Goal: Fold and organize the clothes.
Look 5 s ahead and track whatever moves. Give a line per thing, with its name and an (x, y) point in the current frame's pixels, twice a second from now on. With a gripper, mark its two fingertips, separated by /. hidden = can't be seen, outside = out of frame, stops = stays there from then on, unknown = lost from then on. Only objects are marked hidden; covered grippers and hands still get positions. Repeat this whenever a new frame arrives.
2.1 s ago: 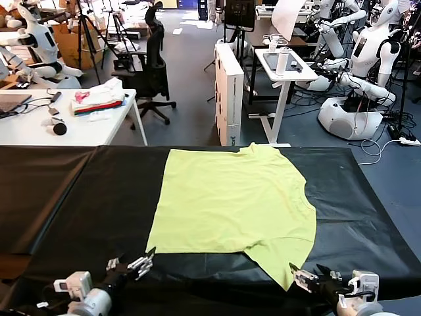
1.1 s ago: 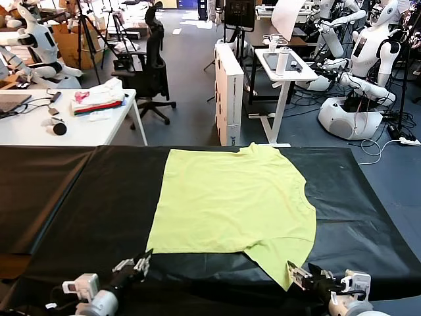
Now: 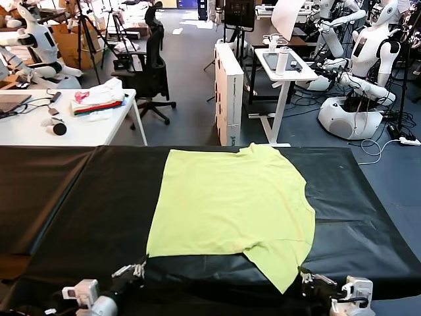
yellow-green T-shirt: (235, 208) (232, 219) (232, 212) (231, 197) (230, 191) stops
robot's left gripper: (148, 254)/(151, 254) (138, 259)/(140, 259) (144, 229)/(146, 229) (150, 199)/(152, 198) (149, 192)/(151, 192) (143, 196)/(157, 194) (139, 212)/(162, 210) (142, 221)/(165, 220) (150, 221)/(156, 220) (150, 222)/(152, 222) (150, 223)/(153, 223)
robot's right gripper: (304, 272)/(301, 272) (298, 256)/(296, 256) (294, 206)/(292, 206) (289, 187)/(287, 186) (290, 187)/(288, 187) (303, 190)/(280, 189) (320, 207)/(294, 210) (317, 215)/(292, 219) (304, 217)/(302, 217) (309, 219)/(304, 220) (314, 223)/(295, 226)

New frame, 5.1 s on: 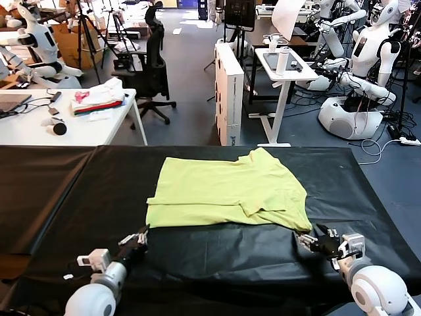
yellow-green T-shirt: (228, 192) (227, 196) (226, 208) (225, 215) stops
robot's left gripper: (150, 224)/(153, 224) (146, 229)/(148, 229) (139, 243)/(141, 243) (126, 256)/(146, 257) (109, 226)/(135, 224) (132, 195)/(153, 190) (141, 177)/(161, 175) (145, 172)/(165, 170) (148, 176)/(168, 173) (157, 177)/(162, 176) (159, 177)/(161, 176)
robot's right gripper: (311, 223)/(299, 226) (316, 231)/(313, 232) (316, 247)/(313, 248) (329, 242)/(303, 247) (322, 193)/(297, 195) (297, 174)/(276, 175) (289, 167)/(268, 168) (288, 169)/(268, 170) (288, 171)/(268, 172) (281, 172)/(276, 173) (279, 169)/(277, 169)

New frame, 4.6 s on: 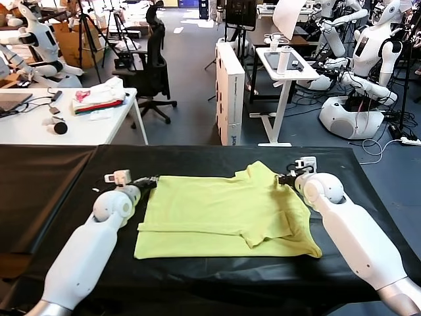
yellow-green T-shirt: (225, 215) (225, 215) (224, 215) (224, 221) (225, 226) (225, 230) stops
robot's left gripper: (158, 177)/(162, 177) (158, 175)/(160, 175) (149, 175)/(151, 175) (143, 186)/(145, 186) (144, 208)/(146, 208) (140, 224)/(142, 224) (130, 232)/(146, 230) (122, 217)/(145, 213) (130, 205)/(152, 201) (136, 210)/(155, 206) (147, 211)/(150, 210)
robot's right gripper: (279, 172)/(277, 172) (279, 166)/(278, 166) (286, 170)/(284, 170) (298, 185)/(296, 186) (300, 212)/(298, 213) (301, 218)/(299, 218) (307, 209)/(290, 212) (316, 190)/(293, 190) (311, 197)/(288, 194) (307, 198)/(288, 196) (299, 197)/(297, 196)

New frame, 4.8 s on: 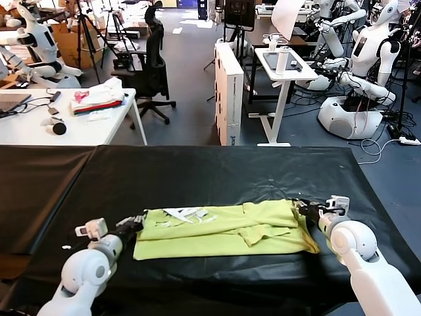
yellow-green T-shirt: (225, 230) (224, 229) (224, 228) (223, 227) (223, 227) (223, 227) (219, 227) (210, 227) (201, 227) (188, 227) (169, 228)
robot's left gripper: (146, 210)/(151, 210) (143, 208)/(145, 207) (137, 204)/(149, 201) (134, 214)/(151, 208) (129, 224)/(144, 220) (134, 231)/(149, 227) (141, 232)/(156, 228) (145, 231)/(158, 227) (149, 226)/(151, 225) (105, 224)/(107, 223) (88, 215)/(91, 215)
robot's right gripper: (301, 197)/(293, 197) (301, 196)/(299, 196) (301, 186)/(284, 186) (310, 178)/(285, 189) (326, 196)/(299, 208) (326, 199)/(299, 210) (323, 200)/(297, 211) (321, 201)/(294, 213) (318, 202)/(291, 213) (318, 199)/(291, 208) (322, 199)/(294, 207)

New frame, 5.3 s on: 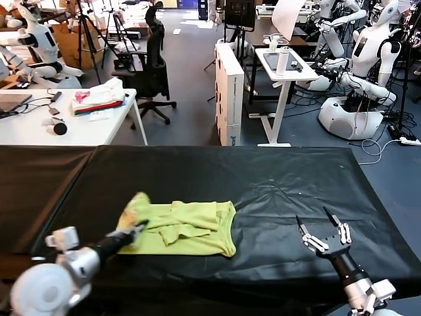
yellow-green T-shirt: (176, 228) (191, 226) stops
robot's left gripper: (139, 219)/(142, 219) (203, 217)/(205, 217) (216, 214)/(218, 213) (216, 223)/(230, 221) (192, 218)/(213, 220) (135, 195)/(159, 196) (119, 198)/(144, 198) (117, 203)/(142, 204) (128, 216)/(152, 215) (137, 219)/(158, 213) (145, 224)/(166, 217)
robot's right gripper: (325, 206)/(297, 214) (331, 212)/(302, 219) (331, 213)/(302, 219) (327, 212)/(299, 219) (320, 212)/(292, 220) (272, 200)/(248, 211) (248, 194)/(226, 205) (252, 189)/(229, 198) (287, 188)/(262, 195) (295, 191)/(268, 197) (295, 191)/(268, 197)

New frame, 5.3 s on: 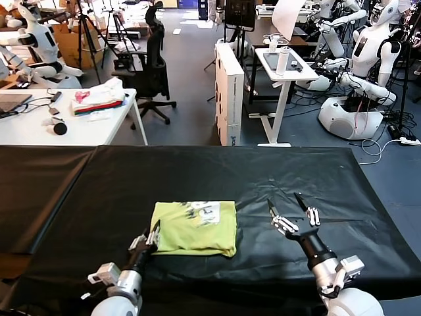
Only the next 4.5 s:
yellow-green T-shirt: (193, 228) (172, 226) (141, 223) (92, 211) (150, 217) (178, 221) (178, 221) (185, 221) (205, 219) (225, 216)
robot's left gripper: (150, 223)/(164, 218) (154, 218)/(156, 218) (114, 208)/(117, 207) (74, 180)/(78, 180) (179, 206)/(182, 205) (217, 215)/(234, 213) (175, 184)/(199, 183) (156, 183)/(181, 181) (141, 185)/(166, 182) (130, 188)/(156, 185)
robot's right gripper: (295, 191)/(268, 197) (297, 191)/(270, 196) (296, 190)/(270, 194) (297, 189)/(270, 193) (297, 198)/(270, 204) (276, 211)/(252, 217) (237, 221)/(215, 226) (221, 220)/(212, 221) (244, 215)/(242, 215) (271, 205)/(261, 206)

